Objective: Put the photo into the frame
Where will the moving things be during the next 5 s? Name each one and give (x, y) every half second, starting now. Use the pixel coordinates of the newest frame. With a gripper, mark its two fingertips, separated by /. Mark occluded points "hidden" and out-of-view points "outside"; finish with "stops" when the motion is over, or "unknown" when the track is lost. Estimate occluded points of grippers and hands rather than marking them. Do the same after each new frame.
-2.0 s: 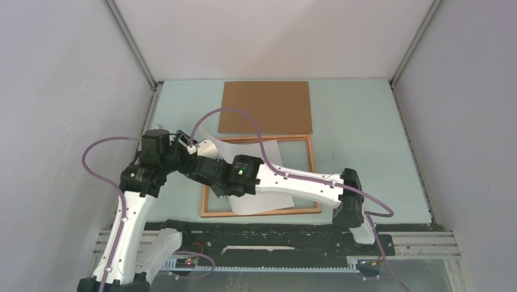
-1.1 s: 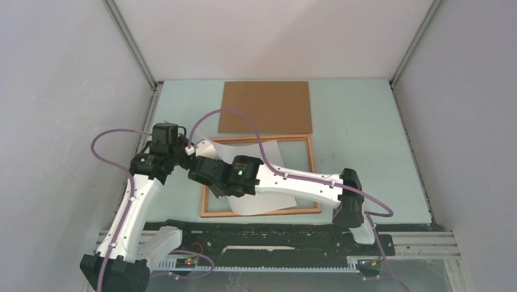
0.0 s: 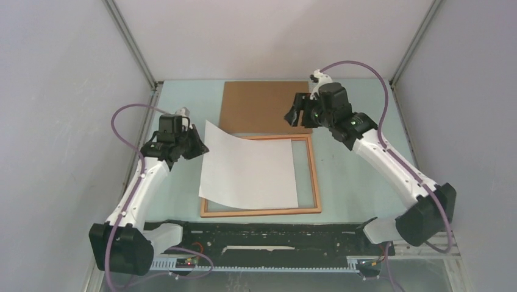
white photo sheet: (248, 172) (259, 173) stops
robot's left gripper: (207, 150)/(207, 150) (218, 152)/(218, 152) (221, 153)/(221, 153) (221, 153)/(221, 153) (223, 156)/(223, 156) (208, 161)/(221, 154) (200, 157)/(220, 148) (214, 122)/(230, 111) (224, 108)/(238, 96) (227, 115)/(238, 102) (230, 113)/(239, 100)
robot's right gripper: (286, 118)/(301, 117) (307, 141)/(319, 144) (306, 138)/(317, 141) (307, 138)/(317, 141) (306, 138)/(317, 142) (307, 137)/(317, 141) (307, 137)/(317, 141) (311, 125)/(319, 132) (310, 112)/(317, 119) (309, 119)/(315, 126) (306, 115)/(310, 121)

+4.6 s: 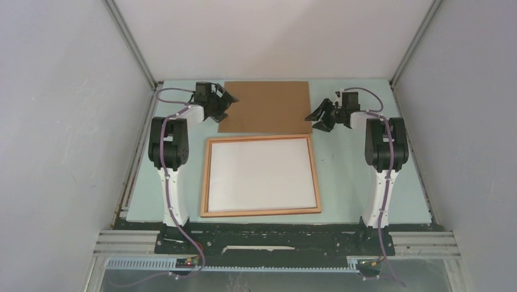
brown backing board: (266, 106) (261, 102) (255, 98) (249, 98) (246, 98) (248, 100) (249, 102) (260, 108) (269, 111) (271, 109) (272, 108)
robot's left gripper: (228, 115)/(238, 101) (231, 113)/(239, 99) (230, 109)/(238, 96) (230, 107)/(239, 94) (208, 104)/(221, 91) (196, 116)/(207, 101) (200, 114)/(208, 97) (215, 114)/(223, 98) (222, 115)/(230, 100) (222, 115)/(231, 100) (220, 119)/(232, 106)
robot's right gripper: (307, 119)/(313, 125) (304, 114)/(307, 119) (300, 104)/(300, 109) (290, 107)/(290, 109) (288, 109)/(288, 112) (288, 110)/(288, 113) (289, 111)/(289, 114) (302, 132)/(302, 135) (316, 132)/(317, 138) (308, 123)/(310, 129) (303, 120)/(303, 120)

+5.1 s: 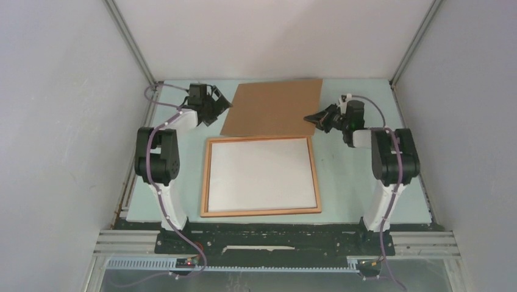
brown backing board: (274, 108) (297, 104) (308, 104) (319, 109) (327, 116) (303, 117) (282, 122) (277, 136) (279, 143) (280, 145) (283, 129)
robot's left gripper: (217, 118)/(231, 105) (231, 104)/(248, 94) (236, 116)/(251, 106) (220, 140)/(235, 135) (250, 140)/(259, 131) (260, 130)/(259, 110) (257, 126)/(251, 100) (247, 130)/(238, 103) (249, 137)/(246, 122) (248, 142)/(248, 136) (253, 130)/(253, 129)
robot's right gripper: (306, 118)/(306, 118) (329, 109)/(329, 109) (339, 114)/(339, 114) (346, 125)/(346, 125) (360, 138)/(360, 138) (341, 132)/(341, 132) (327, 137)/(327, 137) (322, 149)/(322, 149) (320, 151)/(320, 151) (319, 155)/(319, 155) (319, 148)/(319, 148)

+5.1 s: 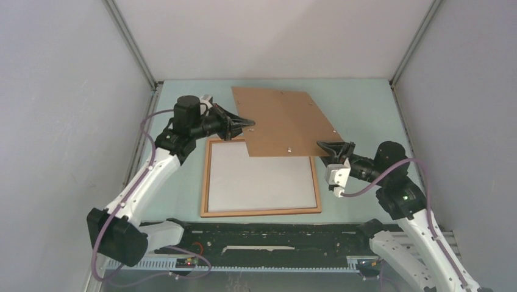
brown backing board: (284, 123) (272, 119) (256, 109) (259, 104) (269, 89) (281, 88) (287, 93) (295, 98) (294, 96) (293, 95) (306, 103)
robot's left gripper: (254, 123)/(254, 123) (247, 119)/(247, 119) (235, 113)/(235, 113) (234, 116)/(234, 116) (238, 107)/(238, 107) (247, 106)/(247, 106) (250, 109)/(250, 109) (261, 115)/(261, 115) (259, 111)/(259, 111) (260, 113)/(260, 113) (256, 127)/(255, 120)
robot's right gripper: (314, 148)/(315, 143) (303, 164)/(306, 140) (290, 173)/(300, 151) (288, 151)/(297, 156) (300, 138)/(301, 149) (304, 131)/(302, 139) (311, 130)/(309, 135) (315, 131)/(314, 134) (313, 132)/(313, 135) (312, 132)/(312, 134) (320, 130)/(320, 130)

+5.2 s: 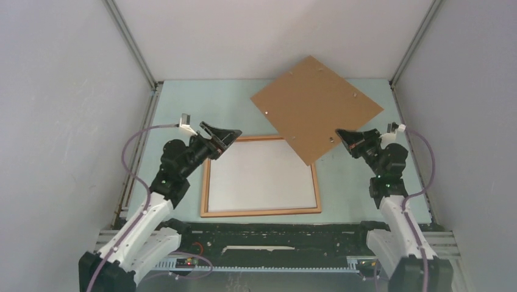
brown backing board: (314, 107) (279, 139) (265, 163) (264, 166) (263, 165) (263, 165) (260, 167) (260, 170) stops
robot's left gripper: (233, 139)/(240, 130) (187, 159)/(199, 145) (191, 171)/(201, 156) (201, 171)/(207, 161) (203, 169)/(208, 161) (204, 167)/(208, 161) stops
robot's right gripper: (336, 130)/(336, 130) (321, 144)/(321, 144) (307, 161)/(307, 161) (304, 159)/(304, 159) (303, 158)/(303, 158) (303, 157)/(303, 157) (300, 159)/(300, 159) (298, 158)/(298, 158) (296, 159)/(301, 165) (298, 160)/(308, 165) (301, 162)/(315, 166)

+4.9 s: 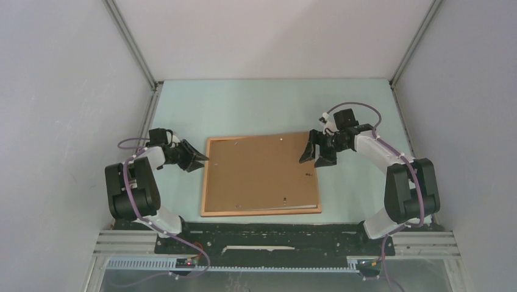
robot's right gripper: (301, 161)/(314, 165) (302, 165)/(316, 168) (303, 176)/(318, 174) (306, 180)/(317, 178) (306, 178)/(313, 177) (305, 175)/(310, 175) (300, 170)/(308, 172) (298, 169)/(310, 171) (300, 172)/(308, 173) (306, 172)/(307, 172) (325, 172)/(326, 172)

